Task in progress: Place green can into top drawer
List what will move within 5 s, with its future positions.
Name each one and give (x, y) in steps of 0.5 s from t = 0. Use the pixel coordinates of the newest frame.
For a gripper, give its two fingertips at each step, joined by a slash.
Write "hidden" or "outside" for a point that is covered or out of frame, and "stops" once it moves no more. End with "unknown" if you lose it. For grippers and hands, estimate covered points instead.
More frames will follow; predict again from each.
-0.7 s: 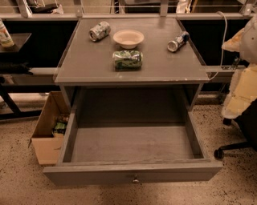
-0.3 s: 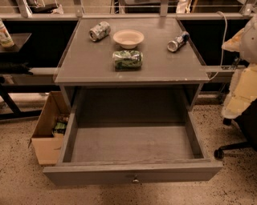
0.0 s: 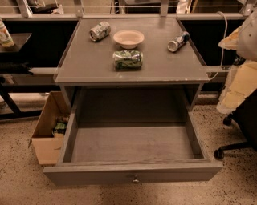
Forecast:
green can: (128, 60) (128, 60) (128, 60) (128, 60) (128, 60) (128, 60) (128, 60) (128, 60) (123, 60) (118, 61) (115, 58)
robot gripper with yellow fingers: (222, 111)/(219, 45) (195, 93)/(196, 38) (170, 82)/(171, 34) (152, 77)/(154, 33) (149, 77)/(151, 35) (144, 76)/(145, 38) (138, 76)/(141, 42) (133, 76)/(136, 47) (130, 74)/(133, 53) (128, 73)/(131, 57) (126, 71)/(129, 54)

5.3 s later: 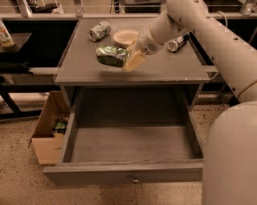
green can: (113, 56) (106, 56) (103, 64) (100, 78) (98, 99) (100, 118) (106, 128) (114, 131) (117, 132) stops
robot gripper with yellow fingers: (125, 70)/(127, 51) (120, 70)/(121, 49) (118, 78)/(117, 57) (115, 92)/(114, 71) (114, 113)/(112, 91) (116, 130)/(114, 110) (122, 140)/(120, 121) (127, 142)/(126, 124) (128, 143)/(128, 126) stops

